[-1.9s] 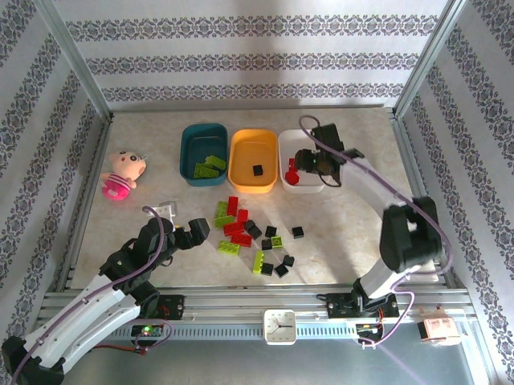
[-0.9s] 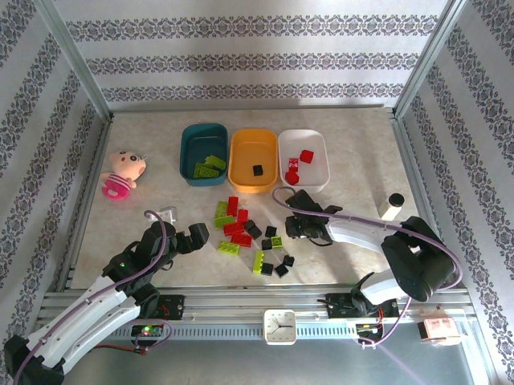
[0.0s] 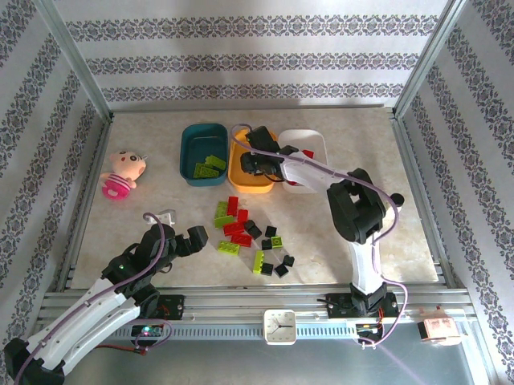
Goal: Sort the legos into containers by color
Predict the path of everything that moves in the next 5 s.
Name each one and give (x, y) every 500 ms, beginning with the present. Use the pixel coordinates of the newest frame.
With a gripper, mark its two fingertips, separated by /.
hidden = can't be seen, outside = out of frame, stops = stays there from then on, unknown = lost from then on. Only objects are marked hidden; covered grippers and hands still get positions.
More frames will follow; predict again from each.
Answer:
long green brick: (258, 262) (258, 262) (258, 262) (256, 261) (246, 242) (204, 163) (200, 153) (195, 152) stops
robot's left gripper: (179, 237)/(203, 231) (196, 244)/(219, 244) (244, 245)/(262, 253) (253, 249)/(265, 255) (252, 232)/(257, 234) (197, 152)/(202, 150) (193, 143)/(198, 142) (187, 143)/(206, 137) (205, 198)/(229, 196) (189, 211)/(213, 207) (185, 216)/(210, 212)
robot's right gripper: (246, 163)/(255, 162) (251, 170)/(266, 169) (275, 193)/(291, 193) (288, 193)/(304, 193) (291, 193)/(308, 194) (293, 198)/(309, 199) (289, 212)/(304, 211) (277, 232)/(293, 229) (271, 253)/(286, 247) (260, 252)/(276, 246) (257, 248)/(265, 244)

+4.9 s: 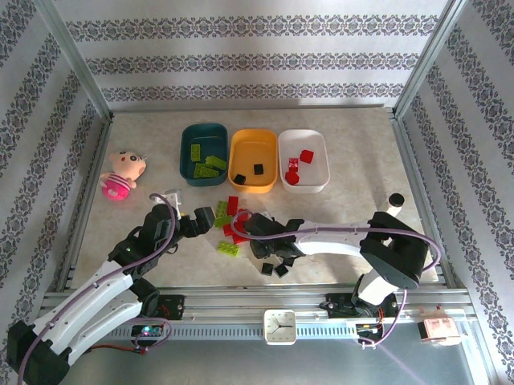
black brick: (267, 269) (267, 269) (267, 269) hidden hidden hidden hidden hidden hidden (240, 160) (240, 160)
robot's left gripper: (185, 215)/(210, 211) (184, 218)/(209, 215) (194, 226)/(217, 224) (232, 249)/(254, 259) (260, 262)/(277, 276) (260, 261)/(271, 271) (253, 224)/(261, 227) (244, 160)/(251, 160) (244, 156)/(264, 156) (235, 191)/(260, 194) (213, 219)/(238, 220)
robot's right gripper: (258, 247)/(267, 243) (253, 209)/(260, 207) (250, 171)/(260, 170) (257, 178)/(274, 176) (273, 183)/(290, 181) (275, 179)/(292, 178) (283, 188)/(300, 187) (289, 207)/(306, 206) (286, 226)/(303, 224) (282, 249)/(298, 245) (284, 261)/(298, 256)

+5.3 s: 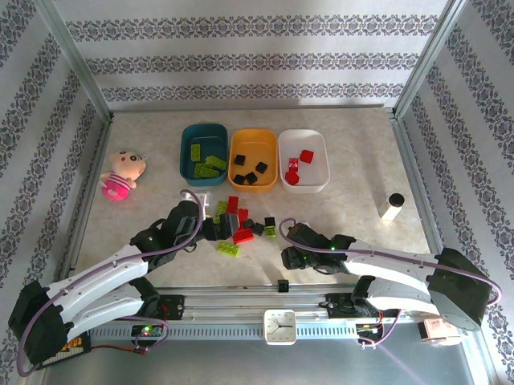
robot's left gripper: (211, 218)/(236, 219) (207, 220)/(232, 221) (193, 227)/(218, 227) (189, 233)/(214, 231) (188, 235)/(213, 234) (188, 239)/(213, 237) (188, 239)/(213, 238) (188, 240)/(213, 238) (188, 239)/(213, 238) (196, 240)/(221, 241) (214, 242)/(239, 253)
robot's right gripper: (287, 258)/(301, 254) (288, 256)/(296, 254) (244, 178)/(252, 177) (240, 170)/(254, 168) (258, 211)/(274, 206) (276, 277)/(293, 270) (278, 285)/(291, 280) (269, 266)/(276, 263) (255, 175)/(261, 174) (248, 169)/(264, 166) (261, 186)/(278, 183)

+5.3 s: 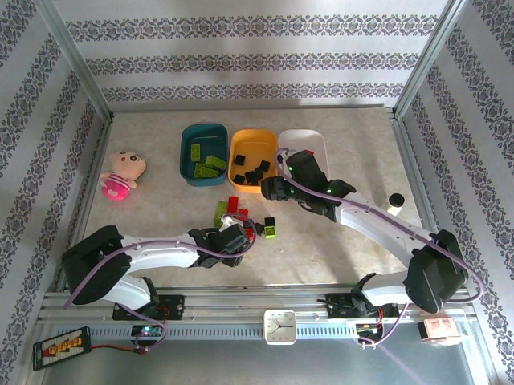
small green brick: (270, 232) (270, 232) (270, 232) (270, 232) hidden hidden hidden hidden hidden hidden (208, 157)
robot's left gripper: (220, 245)/(237, 252) (213, 215)/(230, 217) (197, 162)/(213, 160) (195, 147)/(217, 142) (201, 159)/(228, 155) (192, 205)/(217, 200) (187, 220)/(211, 214) (179, 236)/(201, 228) (180, 239)/(202, 231) (199, 234)/(220, 232) (223, 204)/(240, 207)
robot's right gripper: (265, 185)/(282, 182) (273, 195)/(290, 193) (278, 204)/(295, 202) (275, 220)/(292, 217) (266, 235)/(282, 231) (261, 232)/(273, 229) (271, 233)/(277, 231) (215, 182)/(221, 180) (204, 159)/(217, 157) (228, 177)/(243, 174) (263, 204)/(278, 201)

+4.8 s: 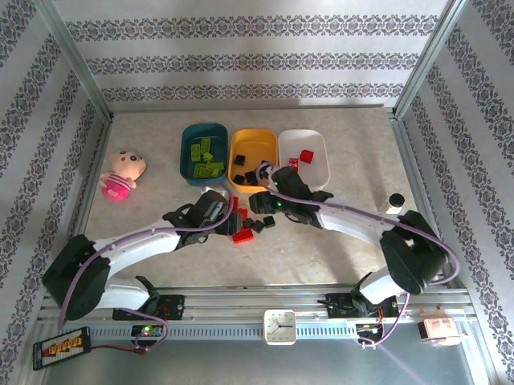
long red brick: (232, 206) (232, 206) (230, 209) hidden (295, 164) (312, 169) stops
long green brick: hidden (224, 221) (223, 222) (219, 228) stops
robot's left gripper: (215, 218)/(237, 220) (225, 195)/(242, 199) (229, 202)/(238, 205) (246, 196)/(253, 199) (288, 162)/(295, 164) (296, 156)/(312, 157) (256, 161)/(282, 163) (202, 207)/(227, 208) (195, 216)/(220, 215) (192, 218)/(218, 217) (189, 219)/(215, 218)
robot's right gripper: (252, 201)/(267, 198) (272, 203)/(287, 201) (276, 202)/(291, 200) (284, 203)/(299, 201) (305, 204)/(321, 203) (304, 211)/(320, 210) (288, 218)/(304, 216) (262, 217)/(277, 214) (276, 218)/(290, 216) (278, 220)/(287, 219) (255, 176)/(263, 174)

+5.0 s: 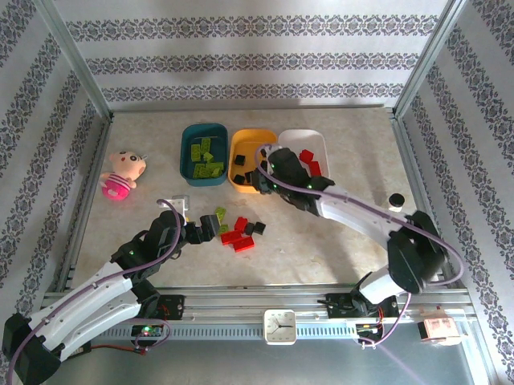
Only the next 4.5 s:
long green brick: (218, 217) (218, 217) hidden hidden hidden hidden hidden (206, 158) hidden (209, 164)
robot's left gripper: (189, 219)/(215, 218) (190, 221)/(217, 221) (203, 215)/(225, 217) (211, 213)/(226, 216) (217, 206)/(225, 208) (240, 160)/(248, 161) (247, 156)/(253, 156) (198, 143)/(214, 139) (195, 161)/(221, 156) (178, 212)/(201, 204)
robot's right gripper: (256, 176)/(263, 175) (244, 161)/(259, 160) (251, 167)/(267, 166) (261, 174)/(276, 173) (268, 180)/(284, 179) (280, 199)/(295, 199) (286, 218)/(300, 217) (285, 219)/(301, 218) (259, 226)/(275, 220) (232, 225)/(245, 215)

